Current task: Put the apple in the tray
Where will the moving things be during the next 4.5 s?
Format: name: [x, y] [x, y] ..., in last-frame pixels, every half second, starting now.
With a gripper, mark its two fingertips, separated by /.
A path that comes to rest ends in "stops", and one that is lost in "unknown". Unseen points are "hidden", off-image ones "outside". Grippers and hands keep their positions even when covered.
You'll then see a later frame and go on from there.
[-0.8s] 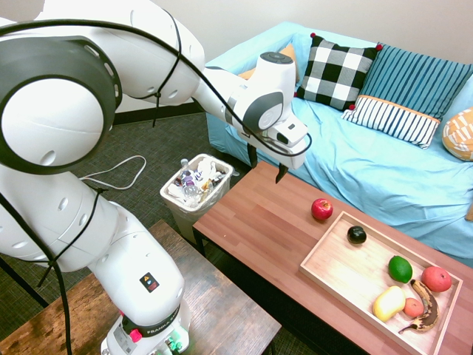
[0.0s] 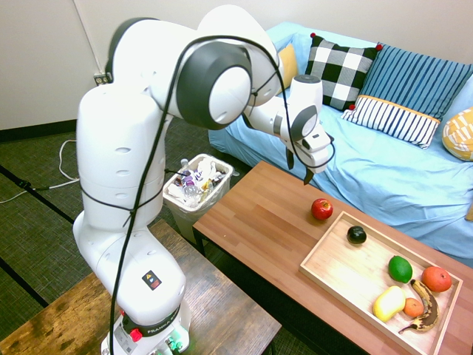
red apple: [321, 209] [321, 209] [321, 209] [321, 209] [322, 209] [326, 213] [343, 245] [353, 267] stops
gripper: [304, 179]/[290, 164] [325, 193]/[314, 178] [329, 203]/[319, 188] [330, 212]/[320, 198] [327, 216]/[318, 201] [331, 210]/[322, 196] [358, 259]/[350, 239] [356, 278]/[349, 258] [357, 278]/[350, 258] [360, 277]/[352, 254]

